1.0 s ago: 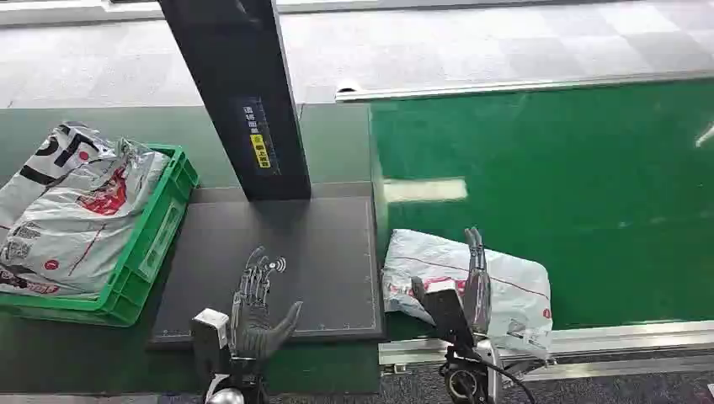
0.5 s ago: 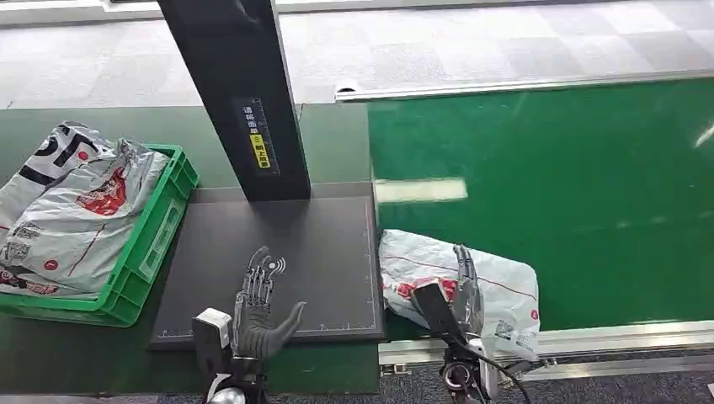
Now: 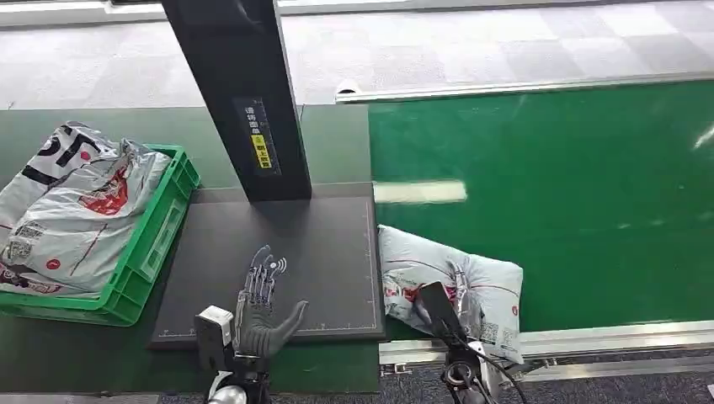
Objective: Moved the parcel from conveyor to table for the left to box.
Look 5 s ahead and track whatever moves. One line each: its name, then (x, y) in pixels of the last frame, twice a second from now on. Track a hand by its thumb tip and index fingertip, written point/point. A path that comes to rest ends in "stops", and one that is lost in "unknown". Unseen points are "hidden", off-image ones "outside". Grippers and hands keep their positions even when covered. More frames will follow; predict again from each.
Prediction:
white plastic parcel with red print: (452, 290) (453, 290) (479, 257) (461, 240) (402, 247) (346, 249) (306, 252) (310, 260) (325, 261) (341, 259) (339, 257)
left robot hand: (306, 301)/(269, 246) (305, 299)/(268, 243) (289, 289)/(246, 233) (256, 270)/(204, 219) (220, 249)/(157, 205) (198, 232)/(127, 192) (198, 225)/(125, 186) (229, 226)/(175, 186) (286, 248)/(283, 217) (348, 275)/(402, 254) (353, 263)/(402, 240)
right robot hand: (419, 296)/(452, 266) (435, 281)/(458, 266) (475, 249)/(498, 233) (462, 232)/(484, 212) (403, 233)/(419, 212) (347, 233)/(360, 209) (307, 238)/(320, 207) (294, 249)/(319, 184) (337, 259)/(371, 187) (393, 269)/(435, 198) (416, 258)/(464, 192)

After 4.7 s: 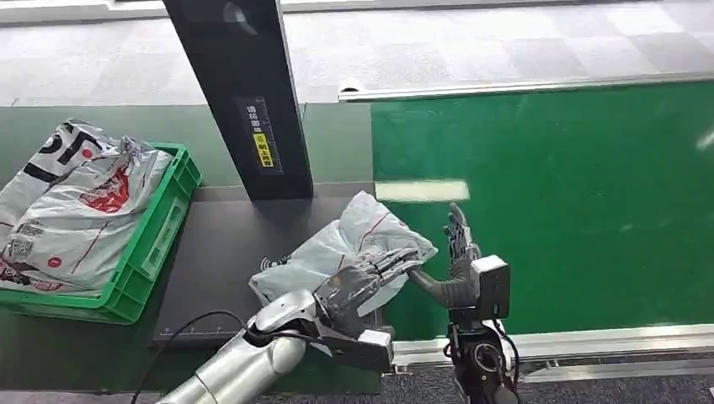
white plastic parcel with red print: (345, 259) (335, 255) (326, 249) (316, 242) (307, 238) (298, 229) (203, 188) (109, 156) (56, 154) (29, 162) (26, 174)
left robot hand: (363, 276)/(417, 251) (347, 254)/(393, 233) (337, 242)/(374, 227) (326, 234)/(358, 228) (310, 223)/(341, 225) (301, 209)/(318, 208) (198, 176)/(187, 160) (101, 138)/(88, 124) (35, 100)/(23, 88) outside outside
right robot hand: (411, 271)/(453, 204) (420, 249)/(471, 184) (426, 239)/(482, 174) (430, 237)/(488, 173) (434, 237)/(495, 175) (438, 241)/(501, 183) (450, 254)/(518, 200) (457, 256)/(527, 202) (449, 253)/(515, 196) (444, 252)/(506, 196) (443, 249)/(505, 193)

